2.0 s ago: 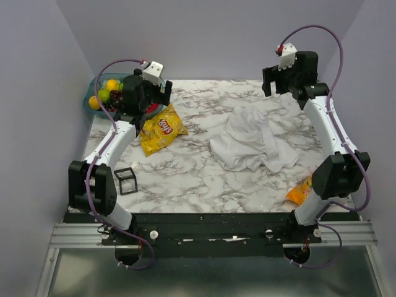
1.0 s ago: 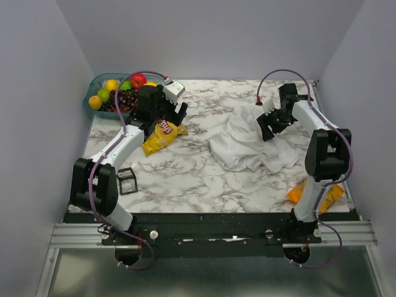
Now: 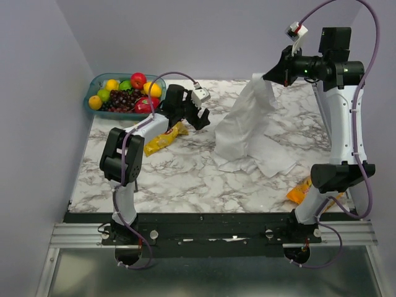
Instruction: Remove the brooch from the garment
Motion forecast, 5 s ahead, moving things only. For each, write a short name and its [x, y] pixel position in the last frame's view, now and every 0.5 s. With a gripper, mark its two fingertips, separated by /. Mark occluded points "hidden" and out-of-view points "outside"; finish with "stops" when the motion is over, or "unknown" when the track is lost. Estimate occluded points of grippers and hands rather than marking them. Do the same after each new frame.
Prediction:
white shirt: [251, 132] [251, 133] [251, 133] [246, 125] [230, 94] [242, 95] [235, 125] [234, 131] [234, 131] [236, 130] [240, 128]
orange maple leaf brooch: hidden [249, 132] [249, 131] [246, 124] [237, 95] [246, 89] hidden hidden hidden hidden hidden
robot's left gripper: [200, 110]/[209, 122] [210, 127]/[215, 138] [219, 125]/[222, 131] [213, 119]/[213, 119] [192, 59]/[192, 59] [197, 80]/[197, 80] [200, 115]/[200, 115] [200, 116]/[200, 116] [198, 113]/[198, 113] [197, 108]/[198, 110] [194, 102]/[200, 110]
robot's right gripper: [264, 77]/[264, 77] [263, 78]/[263, 78] [264, 78]/[264, 78] [266, 71]/[266, 71] [292, 38]/[292, 38] [310, 58]/[310, 58] [283, 108]/[288, 104] [228, 123]/[229, 116] [216, 125]/[216, 118] [217, 125]/[217, 125] [270, 95]/[270, 95]

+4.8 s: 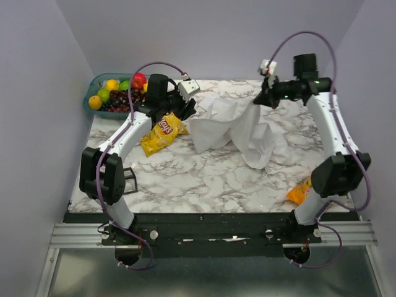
white shirt: [239, 128] [241, 128] [241, 128] [241, 129] [241, 108] [224, 129] [220, 133] stops
robot's left gripper: [191, 103]/[197, 112] [203, 110]/[210, 116] [205, 108]/[216, 111] [211, 114]/[211, 114] [182, 89]/[182, 89] [177, 136]/[181, 142] [196, 126]/[197, 134] [178, 125]/[180, 133] [167, 114]/[174, 116] [173, 124]/[179, 125] [177, 132]/[177, 132]
robot's right gripper: [253, 102]/[253, 102] [267, 105]/[267, 105] [270, 107]/[270, 107] [272, 104]/[272, 104] [295, 79]/[295, 79] [285, 141]/[285, 141] [286, 128]/[286, 128] [284, 125]/[284, 125] [284, 124]/[284, 124] stops

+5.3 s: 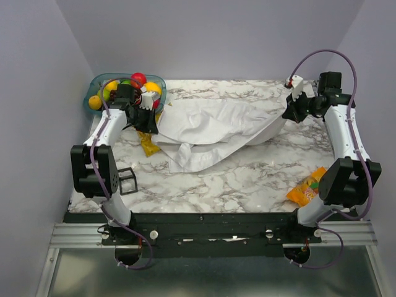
white shirt: [215, 132] [213, 132] [213, 132] [213, 132] [213, 132] [215, 127] [225, 111] [237, 133] [228, 158] [225, 162] [225, 162]
robot's left gripper: [158, 132]/[159, 132] [160, 123]/[168, 129] [159, 129]/[168, 132] [160, 131]/[167, 134] [164, 137]/[165, 137] [163, 121]/[163, 121] [155, 72]/[155, 72] [136, 86]/[136, 86] [155, 99]/[155, 99] [162, 91]/[169, 95] [179, 139]/[183, 144]
robot's right gripper: [283, 116]/[283, 116] [281, 115]/[281, 115] [280, 116]/[280, 116] [280, 116]/[280, 116] [279, 116]/[279, 116] [286, 102]/[286, 102] [310, 72]/[310, 72] [345, 78]/[345, 78] [307, 90]/[307, 90] [281, 118]/[285, 114] [280, 157]/[284, 153]

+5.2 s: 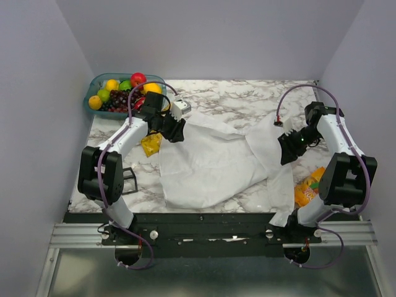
white shirt: [225, 162] [225, 161] [225, 153] [224, 146] [224, 145] [225, 147] [227, 152] stops
orange maple leaf brooch: hidden hidden hidden [251, 133] [251, 133] [253, 136] [255, 142] [256, 147] hidden hidden hidden
robot's left gripper: [180, 135]/[184, 140] [179, 141]/[183, 145] [180, 124]/[185, 128] [183, 126]/[187, 131] [180, 140]/[184, 145] [175, 154]/[178, 159] [165, 171]/[167, 176] [185, 131]/[188, 135] [189, 124]/[194, 128] [193, 124]/[198, 127] [196, 124]/[201, 127]
robot's right gripper: [282, 164]/[286, 160] [288, 165]/[293, 160] [286, 163]/[286, 163] [266, 73]/[275, 66] [271, 135]/[280, 123] [279, 162]/[284, 155] [286, 182]/[289, 175] [269, 137]/[273, 126] [256, 148]/[255, 134] [255, 151]/[253, 136] [257, 149]/[255, 133]

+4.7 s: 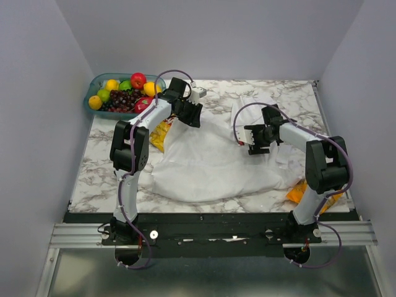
orange maple leaf brooch: hidden hidden hidden [255, 136] [254, 136] [254, 136] [252, 135] [242, 135] stops
robot's left gripper: [194, 123]/[199, 126] [197, 124]/[202, 127] [197, 124]/[202, 127] [197, 123]/[202, 127] [197, 124]/[202, 127] [197, 124]/[202, 127] [204, 121]/[209, 124] [228, 115]/[231, 119] [233, 129]/[235, 133] [237, 132]/[238, 134] [238, 134]/[238, 134]
robot's right gripper: [256, 151]/[253, 136] [256, 142]/[257, 127] [254, 138]/[257, 127] [254, 136]/[257, 131] [255, 138]/[257, 133] [255, 137]/[257, 133] [253, 135]/[253, 135] [245, 135]/[245, 135] [243, 133]/[243, 133] stops

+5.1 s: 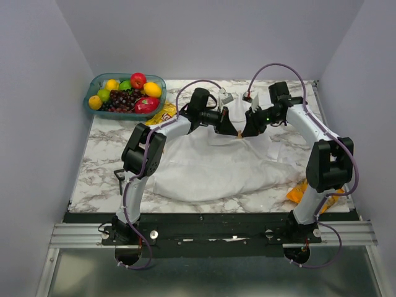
robot's right gripper: [243, 135]/[244, 133] [247, 138]/[251, 136] [243, 139]/[247, 138] [240, 139]/[244, 139] [240, 139]/[244, 139] [239, 141]/[245, 141] [238, 142]/[246, 140] [246, 132]/[252, 128] [246, 139]/[250, 136] [242, 138]/[245, 135] [241, 140]/[243, 139]

